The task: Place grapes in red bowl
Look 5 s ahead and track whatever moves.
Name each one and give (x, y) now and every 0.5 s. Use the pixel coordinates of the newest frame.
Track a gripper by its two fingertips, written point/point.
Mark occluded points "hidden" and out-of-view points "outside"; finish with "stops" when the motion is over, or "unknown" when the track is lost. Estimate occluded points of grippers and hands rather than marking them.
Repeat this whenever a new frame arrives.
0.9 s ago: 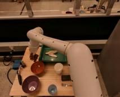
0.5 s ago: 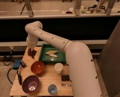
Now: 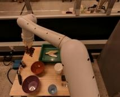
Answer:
bunch of dark grapes: (30, 51) (30, 53) (31, 55) (31, 57) (32, 59) (32, 60) (33, 62) (33, 64) (34, 66) (34, 67) (34, 68)
robot's right gripper: (28, 48)/(27, 47) (28, 48)/(28, 48) (29, 49)/(28, 48) (30, 51)/(29, 50) (31, 54)/(30, 53) (31, 57)/(31, 57) (32, 60)/(31, 59) (32, 61)/(32, 61) (33, 63)/(32, 62) (33, 64)/(32, 63) (33, 65)/(32, 64)

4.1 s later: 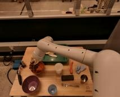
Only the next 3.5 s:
bunch of dark grapes: (34, 66) (34, 67) (34, 68) (34, 69) (34, 70) (35, 68) (36, 67) (37, 68)
robot's right gripper: (33, 63)/(32, 63) (33, 64)/(32, 64) (33, 65)/(32, 65) (33, 66)/(32, 65) (33, 68)/(32, 67) (34, 65)/(33, 64) (36, 66)/(32, 62) (40, 67)/(29, 60)

